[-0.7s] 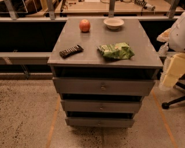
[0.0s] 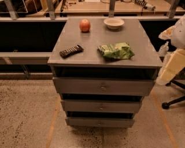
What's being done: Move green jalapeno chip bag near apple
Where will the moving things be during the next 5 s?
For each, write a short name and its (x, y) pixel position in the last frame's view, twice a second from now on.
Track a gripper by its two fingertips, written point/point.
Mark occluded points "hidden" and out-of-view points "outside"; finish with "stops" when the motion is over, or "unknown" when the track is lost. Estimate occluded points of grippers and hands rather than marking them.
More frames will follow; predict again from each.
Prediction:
green jalapeno chip bag: (116, 51) (116, 51) (116, 51) (116, 51) (116, 51) (116, 51) (115, 51) (113, 50) (104, 46) (96, 40) (94, 35)
robot gripper: (160, 82)/(160, 36) (152, 71)/(157, 33) (145, 66)/(153, 33) (138, 64)/(149, 34) (131, 61)/(145, 35) (124, 58)/(140, 37) (124, 55)/(133, 43) (123, 52)/(127, 48) (115, 45)/(117, 42) (106, 36)/(108, 34) (103, 31)/(105, 29)

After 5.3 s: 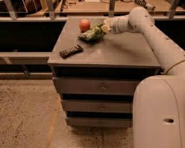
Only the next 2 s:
robot gripper: (102, 28)/(103, 27) (100, 26)/(102, 25) (100, 25)/(102, 23) (99, 30)/(110, 20) (107, 33)/(126, 18)

